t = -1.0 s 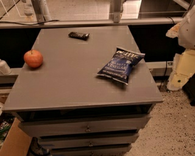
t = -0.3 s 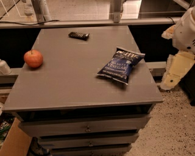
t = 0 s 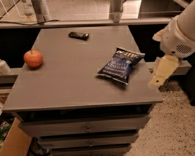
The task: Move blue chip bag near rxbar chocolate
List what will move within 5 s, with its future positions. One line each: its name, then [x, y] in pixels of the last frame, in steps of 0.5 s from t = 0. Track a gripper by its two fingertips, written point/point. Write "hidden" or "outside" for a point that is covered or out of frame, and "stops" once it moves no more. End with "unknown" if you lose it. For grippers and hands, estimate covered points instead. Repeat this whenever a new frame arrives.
blue chip bag: [121, 65] [121, 65] [121, 65] [121, 65] [118, 66] [117, 65] [118, 63] [120, 58] [123, 52] [121, 46] [119, 41]
robot gripper with yellow fingers: [151, 86]/[153, 38] [136, 84]/[142, 40] [124, 84]/[131, 44] [116, 84]/[122, 50] [112, 80]/[116, 58] [112, 77]/[116, 58] [113, 72]/[116, 57] [116, 65]/[119, 50] [119, 58]/[121, 43] [117, 52]/[120, 37] [115, 45]/[118, 31]

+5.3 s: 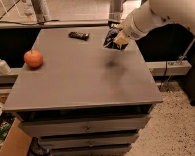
blue chip bag: [117, 37] [112, 35] [107, 33] [102, 32] [98, 33] [96, 34] [95, 34] [94, 35] stops
robot gripper with yellow fingers: [114, 41]/[117, 27] [110, 39]/[113, 27] [105, 37]/[108, 26] [100, 36]/[103, 25] [96, 37]/[100, 26] [94, 38]/[98, 27] [94, 38]/[97, 27] [91, 42]/[95, 29] [90, 48]/[95, 24] [96, 45]/[102, 17] [102, 42]/[109, 11]

